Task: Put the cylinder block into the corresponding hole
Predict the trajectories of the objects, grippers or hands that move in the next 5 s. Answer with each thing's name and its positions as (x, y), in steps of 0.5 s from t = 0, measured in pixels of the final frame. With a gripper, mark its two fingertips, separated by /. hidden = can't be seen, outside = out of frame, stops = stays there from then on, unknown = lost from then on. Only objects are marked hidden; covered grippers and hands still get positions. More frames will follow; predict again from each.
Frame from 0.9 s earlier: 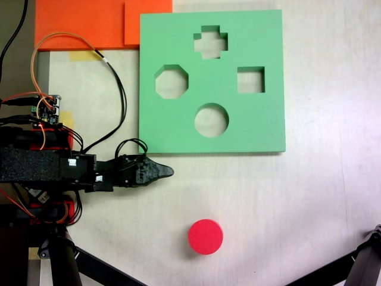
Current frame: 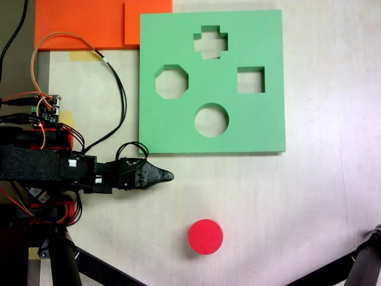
red cylinder block: (205, 237) (205, 237) (205, 237) (205, 237) (209, 236) (216, 232) (217, 218) (212, 131) (216, 110) (215, 108) (214, 111)
black robot gripper: (174, 177)/(174, 176) (177, 183)/(165, 209) (190, 192)/(165, 237) (217, 207)/(178, 255) (229, 216)/(198, 260) (231, 217)/(211, 255) (232, 203)/(214, 243) (217, 110)/(222, 155) (217, 89)/(229, 131) (215, 88)/(228, 129) (207, 102)/(218, 141)

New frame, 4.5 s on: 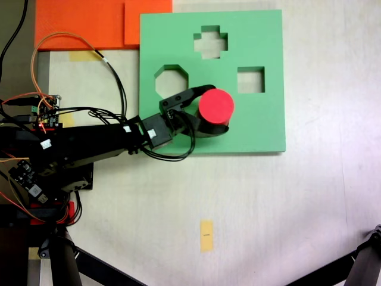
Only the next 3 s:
red cylinder block: (215, 108) (214, 111) (213, 114) (211, 117) stops
black robot gripper: (215, 88)/(228, 129) (207, 102)/(218, 141) (199, 115)/(209, 154) (191, 129)/(199, 167) (180, 167)/(182, 173) (174, 171)/(174, 172) (173, 172)/(173, 173)

